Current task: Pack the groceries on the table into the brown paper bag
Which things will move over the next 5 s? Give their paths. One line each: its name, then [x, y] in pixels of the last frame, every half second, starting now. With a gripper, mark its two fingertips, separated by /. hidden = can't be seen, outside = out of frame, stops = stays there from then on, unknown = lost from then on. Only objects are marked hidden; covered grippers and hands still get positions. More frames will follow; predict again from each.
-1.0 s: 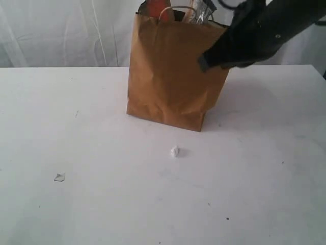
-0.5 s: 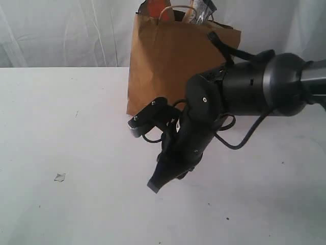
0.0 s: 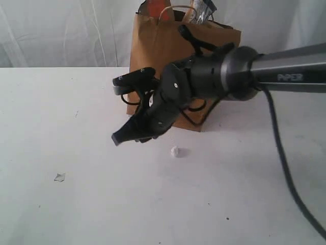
small white wrapped candy: [175, 152] [175, 152] [174, 152] [169, 153] [167, 157] [170, 161] [170, 157] [167, 144] hidden hidden hidden
robot's right gripper: [136, 139]/[148, 132] [157, 139]/[168, 132] [179, 146]/[190, 140] [171, 149]/[183, 145] [153, 150]/[165, 148] [166, 158]/[179, 154] [170, 166]/[182, 160] [179, 168]/[181, 166] [136, 57]/[139, 56] outside outside

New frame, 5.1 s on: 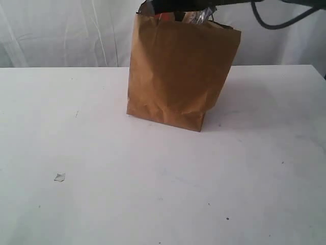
brown paper bag: [178, 70] [178, 70] [179, 71] [183, 72] [193, 70] stops
robot's right gripper: outside outside [199, 2]/[202, 3] [247, 53]/[250, 52] [287, 37]/[288, 37] outside outside outside outside outside outside

